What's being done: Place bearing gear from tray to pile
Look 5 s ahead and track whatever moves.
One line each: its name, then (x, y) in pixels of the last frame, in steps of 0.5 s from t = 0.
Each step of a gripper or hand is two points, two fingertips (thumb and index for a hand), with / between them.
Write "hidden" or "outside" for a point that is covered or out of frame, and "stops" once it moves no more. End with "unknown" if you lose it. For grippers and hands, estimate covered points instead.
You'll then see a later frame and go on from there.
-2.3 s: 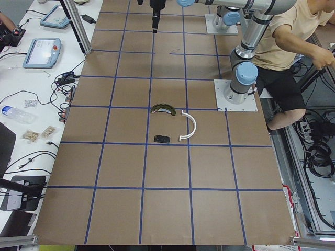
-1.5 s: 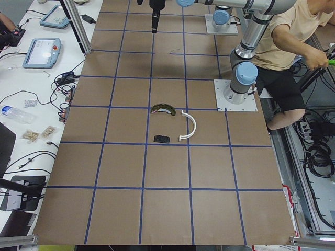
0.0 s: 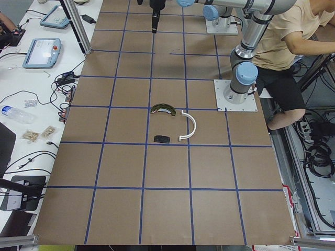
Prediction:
robot's left gripper: (154, 34)/(156, 23) (154, 34)/(156, 23) (154, 34)/(156, 23) (154, 34)/(156, 23) (154, 34)/(156, 23) (155, 34)/(156, 23) (155, 34)/(156, 23) (154, 33)/(156, 23) (152, 45)/(153, 34) (152, 62)/(152, 52) (156, 56)/(154, 47)
robot's right gripper: outside outside outside outside outside (150, 9)/(150, 7) (156, 34)/(156, 32) (161, 54)/(161, 52) (157, 52)/(158, 47) (150, 21)/(151, 14) outside

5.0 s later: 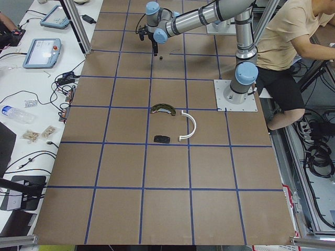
small black bearing gear: (161, 58) (161, 58) (161, 58) (161, 58) (161, 58) (157, 68) (153, 80) (151, 93) (156, 110) (160, 123) (160, 124)
robot's left gripper: (156, 56)/(154, 47) (159, 57)/(158, 48) (161, 60)/(160, 52) (160, 61)/(160, 54) (160, 59)/(160, 57) (154, 59)/(154, 57) (149, 69)/(149, 67) (151, 96)/(151, 93) (155, 118)/(156, 115) (159, 123)/(160, 121) (156, 124)/(158, 116)
robot's right gripper: outside outside outside outside outside outside outside (151, 12)/(151, 11) (156, 39)/(156, 38) (162, 59)/(162, 58) (156, 53)/(156, 48)

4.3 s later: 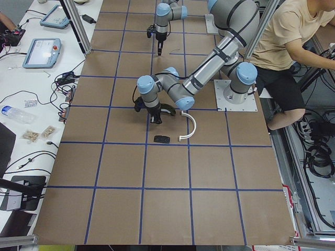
small black bearing gear: (160, 54) (161, 58) hidden hidden hidden (161, 60) (161, 61) (159, 64) (155, 69) (152, 80) (154, 100)
green-handled reacher stick: hidden (327, 72) (306, 98) (282, 127) (279, 127) (276, 127) (275, 128) (275, 128) (274, 126) (274, 123) (270, 107)
hand on the left: outside (321, 67)/(319, 74) (300, 73)/(298, 79) (276, 81)/(273, 85) (274, 84)/(270, 88) (272, 87)/(268, 91) (271, 89)/(267, 93) (272, 90)/(268, 94) (272, 90)/(269, 93) (273, 89)/(269, 92) (272, 83)/(268, 86)
hand on the right: outside outside outside (319, 27)/(323, 32) (301, 52)/(304, 56) (283, 77)/(285, 81) (275, 89)/(276, 94) (273, 93)/(275, 97) (272, 96)/(274, 101) (271, 99)/(274, 105) (267, 101)/(267, 108)
robot's left gripper: (159, 123)/(159, 120) (158, 125)/(159, 119) (152, 110)/(155, 99) (155, 79)/(155, 70) (159, 64)/(158, 55) (161, 65)/(160, 57) (160, 66)/(160, 60) (160, 63)/(160, 61) (154, 66)/(154, 64) (152, 83)/(152, 80) (154, 110)/(155, 107)
robot's right gripper: (160, 56)/(160, 54) (159, 59)/(160, 55) (151, 30)/(151, 22) (155, 1)/outside outside outside stops

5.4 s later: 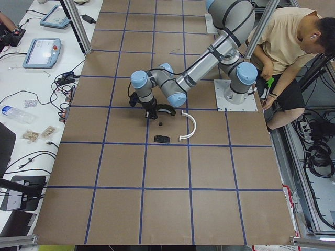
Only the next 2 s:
robot's left gripper: (154, 119)/(155, 116) (154, 119)/(156, 111) (153, 96)/(155, 83) (152, 56)/(154, 46) (154, 41)/(155, 31)

